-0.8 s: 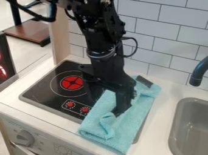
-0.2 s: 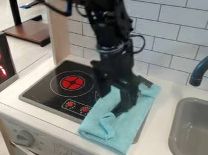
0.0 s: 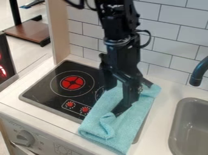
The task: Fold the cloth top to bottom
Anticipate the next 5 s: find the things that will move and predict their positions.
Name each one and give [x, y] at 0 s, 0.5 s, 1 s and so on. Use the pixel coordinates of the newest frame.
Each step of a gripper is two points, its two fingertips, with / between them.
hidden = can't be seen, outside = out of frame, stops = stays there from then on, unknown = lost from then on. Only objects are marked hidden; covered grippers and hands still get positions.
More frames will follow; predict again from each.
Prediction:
light blue cloth with black tape: [120, 112] [120, 112] [120, 112] [120, 112] [120, 112] [121, 111] [122, 110] [123, 108] [122, 106] [121, 108] [119, 113]
black robot gripper: [130, 104]/[110, 89] [135, 94]/[122, 79] [139, 84]/[132, 70] [139, 84]/[135, 71] [142, 87]/[139, 74] [146, 89]/[145, 78] [147, 89]/[146, 81] [147, 86]/[146, 82] [143, 82]/[143, 78] [136, 84]/[136, 80] [132, 99]/[132, 95]

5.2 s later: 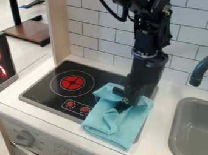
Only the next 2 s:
black robot gripper: [130, 105]/[131, 101] [127, 125]/[129, 120] [127, 129]/[129, 125] [128, 128]/[132, 120] [129, 127]/[133, 116]

